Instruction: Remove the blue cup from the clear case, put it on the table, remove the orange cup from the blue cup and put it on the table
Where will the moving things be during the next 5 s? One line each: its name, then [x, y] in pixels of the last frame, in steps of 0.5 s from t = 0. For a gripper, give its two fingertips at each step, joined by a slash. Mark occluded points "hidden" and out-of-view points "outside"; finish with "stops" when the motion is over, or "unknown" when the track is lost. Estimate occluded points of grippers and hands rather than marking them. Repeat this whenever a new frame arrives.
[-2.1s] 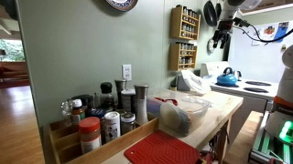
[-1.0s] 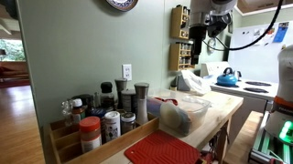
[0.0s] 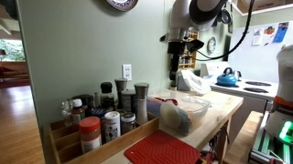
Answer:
blue cup: [155, 106] [155, 106] [155, 106] [155, 106] [155, 106] [156, 106] [156, 103] [157, 80] [159, 73] [167, 73] [177, 82]
orange cup: [157, 103] [157, 103] [157, 103] [157, 103] [157, 103] [157, 103] [157, 100] [157, 78] [160, 72] [168, 71] [177, 80]
gripper: [171, 78]/[173, 80] [160, 90]/[158, 93] [158, 93]/[156, 96] [160, 95]/[157, 98] [159, 99]/[156, 101] [158, 102]/[158, 102] [158, 99]/[157, 99] [159, 76]/[159, 76] [162, 71]/[161, 71] [170, 70]/[170, 70] [180, 80]/[180, 80]

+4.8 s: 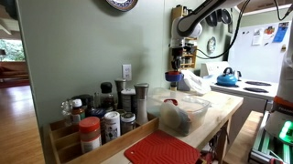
blue cup: [174, 77] [183, 88] [184, 94] [183, 98] stops
orange cup: [174, 75] [183, 87] [184, 92] [184, 96] [184, 97] [184, 98] [184, 98] [184, 98] [184, 98] [185, 93] [188, 87]
gripper: [176, 75]/[176, 75] [185, 86]/[185, 86] [183, 92]/[183, 92] [186, 95]/[185, 95] [187, 96]/[185, 98] [187, 88]/[181, 89] [188, 90]/[183, 92] [187, 94]/[182, 96] [184, 98]/[182, 99] [182, 96]/[182, 96] [186, 85]/[186, 85]

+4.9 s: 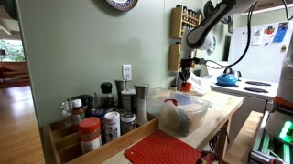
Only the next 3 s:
orange cup: [185, 87] [202, 89] [206, 98] [204, 102] stops
gripper: [184, 86]/[184, 86] [201, 88]/[201, 89] [204, 98]/[204, 98] [202, 102]/[201, 102] [202, 102]/[200, 103] [200, 86]/[194, 86] [202, 73]/[191, 72]

